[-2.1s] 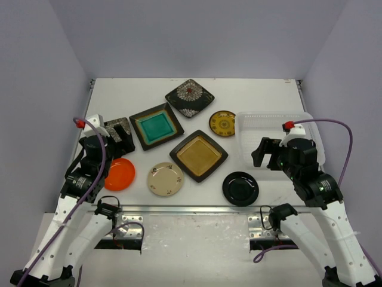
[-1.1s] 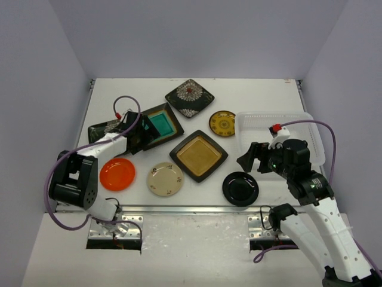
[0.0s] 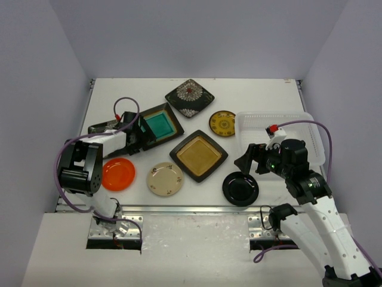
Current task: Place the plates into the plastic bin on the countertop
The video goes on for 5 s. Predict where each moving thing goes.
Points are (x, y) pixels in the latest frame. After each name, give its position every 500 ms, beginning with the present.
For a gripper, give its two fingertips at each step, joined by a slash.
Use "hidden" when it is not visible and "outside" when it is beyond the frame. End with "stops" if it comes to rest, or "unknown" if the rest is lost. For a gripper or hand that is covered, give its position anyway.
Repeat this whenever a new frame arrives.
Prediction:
teal square plate: (156, 126) (157, 126) (158, 126) (159, 127) (158, 127) (158, 126) (173, 124) (188, 128) (191, 126) (226, 128) (263, 118)
robot's left gripper: (139, 149)/(153, 141) (144, 145)/(153, 139) (148, 143)/(149, 142) (148, 142)/(149, 142) (150, 142)/(150, 142) (146, 138)/(146, 138) (156, 137)/(156, 137) (165, 140)/(165, 140) (168, 140)/(168, 140) (157, 133)/(168, 130) (150, 151)/(166, 151)
robot's right gripper: (235, 161)/(253, 158) (235, 162)/(252, 159) (235, 162)/(252, 158) (235, 163)/(252, 160) (233, 163)/(249, 159) (226, 159)/(241, 157) (210, 132)/(223, 133) (205, 122)/(214, 125) (208, 128)/(208, 128) (246, 129)/(246, 129) (279, 116)/(279, 116)

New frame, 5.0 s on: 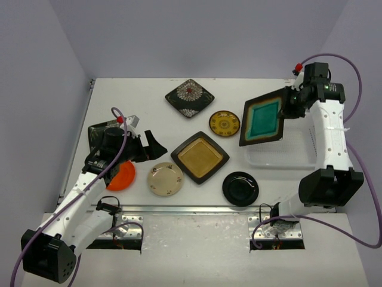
teal square plate: (263, 118) (270, 122) (267, 131) (263, 136) (261, 142) (262, 144) stops
mustard square plate: (200, 157) (200, 157) (200, 157) (200, 157) (200, 157) (200, 157) (200, 157) (200, 158) (196, 158) (185, 150) (189, 140)
white plastic bin: (285, 140) (285, 140) (283, 140) (279, 140) (272, 139) stops
robot's left gripper: (150, 151)/(166, 151) (153, 153)/(168, 154) (156, 153)/(170, 155) (156, 154)/(170, 156) (150, 148)/(167, 147) (159, 131)/(176, 130) (183, 141)/(196, 142) (191, 145)/(192, 145) (176, 146)/(177, 146) (169, 143)/(169, 143) (168, 133)/(168, 133)
robot's right gripper: (279, 116)/(279, 116) (291, 119)/(291, 119) (280, 131)/(280, 131) (274, 131)/(275, 131) (266, 133)/(287, 134) (244, 127)/(265, 126) (229, 152)/(241, 148) (229, 152)/(239, 146) (228, 149)/(239, 143) (224, 146)/(234, 145) (222, 147)/(232, 148)

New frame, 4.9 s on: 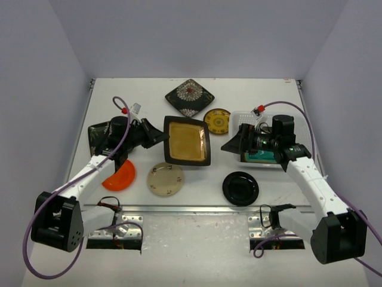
teal square plate: (263, 145) (263, 145) (263, 145) (263, 145) (263, 145) (263, 145) (259, 145) (254, 145) stops
mustard square plate: (187, 141) (196, 134) (209, 134) (241, 122) (265, 127) (265, 134) (261, 140) (257, 144) (253, 145) stops
white plastic bin: (273, 140) (273, 140) (273, 140) (273, 140) (273, 140) (273, 140) (269, 140) (263, 140) stops
robot's left gripper: (168, 135)/(168, 135) (174, 130)/(174, 130) (178, 132)/(179, 131) (157, 130)/(172, 128) (151, 144)/(167, 144) (152, 148)/(168, 149) (152, 150)/(168, 151) (151, 150)/(168, 151) (145, 145)/(162, 140) (161, 127)/(174, 115) (173, 114)/(183, 103)
robot's right gripper: (222, 147)/(232, 148) (217, 143)/(223, 145) (219, 139)/(219, 139) (261, 120)/(262, 120) (282, 126)/(282, 126) (276, 131)/(277, 131) (274, 136)/(280, 136) (269, 140)/(280, 139) (260, 127)/(282, 129) (238, 142)/(250, 142) (236, 158)/(245, 157)

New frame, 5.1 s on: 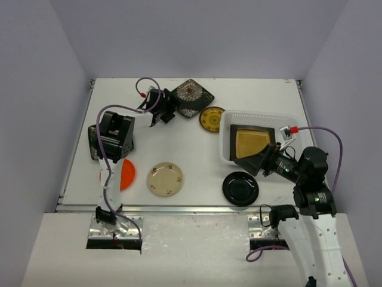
black floral square plate: (190, 98) (191, 98) (174, 115) (196, 145) (204, 151) (226, 143) (260, 130) (257, 139) (254, 144) stops
robot's left gripper: (174, 114)/(183, 103) (180, 108)/(180, 108) (156, 116)/(156, 116) (176, 147)/(176, 147) (183, 153)/(183, 153) (175, 143)/(184, 140) (150, 152)/(166, 149) (140, 151)/(159, 152) (135, 150)/(155, 149) (120, 146)/(143, 142) (99, 145)/(120, 133)
robot's right gripper: (236, 159)/(245, 157) (237, 162)/(248, 158) (236, 159)/(247, 156) (229, 135)/(240, 134) (223, 149)/(225, 150) (244, 145)/(244, 145) (279, 132)/(279, 132) (274, 140)/(274, 141) (261, 132)/(277, 141) (219, 131)/(235, 130) (164, 159)/(178, 152)

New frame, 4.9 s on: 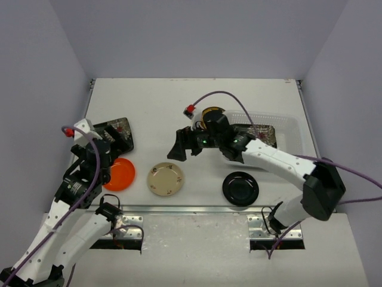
black floral square plate: (110, 139) (110, 139) (110, 139) (116, 135) (134, 127) (149, 124) (162, 127) (180, 143) (203, 145) (240, 135) (263, 132)
robot's left gripper: (100, 146)/(122, 136) (84, 145)/(100, 129) (84, 157)/(100, 144) (96, 145)/(110, 136) (125, 128)/(130, 124) (138, 125)/(138, 125) (144, 139)/(145, 138) (162, 143)/(162, 143) (159, 149)/(168, 147) (144, 143)/(159, 146) (148, 150)/(163, 152)
robot's right gripper: (169, 155)/(182, 147) (185, 159)/(199, 149) (202, 184)/(211, 171) (201, 187)/(209, 173) (199, 189)/(208, 175) (198, 190)/(207, 177) (199, 169)/(212, 160) (201, 141)/(213, 138) (206, 148)/(206, 148) (262, 129)/(262, 129) (280, 133)/(280, 133)

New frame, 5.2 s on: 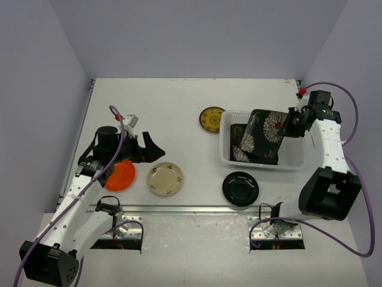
black floral square plate: (254, 144) (253, 144) (251, 144) (247, 145) (246, 145) hidden hidden hidden hidden hidden hidden
black floral square plate: (264, 134) (261, 135) (256, 136) (252, 139) (250, 142) (246, 145) stops
small yellow round plate: (214, 119) (214, 119) (213, 118) (211, 118) (211, 118) (211, 118) (211, 118) (212, 118) (210, 118) (192, 121) (182, 118)
white plastic bin: (262, 140) (262, 140) (259, 141) (255, 141) stops
robot's left gripper: (149, 150)/(164, 153) (150, 151)/(165, 154) (151, 151)/(166, 154) (151, 152)/(166, 155) (144, 152)/(161, 152) (150, 148)/(166, 144) (176, 118)/(190, 111) (195, 113)/(202, 109) (202, 115)/(202, 115) (170, 119)/(170, 119) (180, 134)/(180, 134)
robot's right gripper: (279, 133)/(279, 133) (275, 135)/(276, 135) (272, 135)/(274, 136) (268, 139)/(273, 140) (258, 139)/(276, 145) (250, 128)/(269, 132) (235, 144)/(251, 144) (236, 154)/(251, 150) (236, 157)/(250, 153) (235, 157)/(249, 153) (223, 150)/(232, 150)

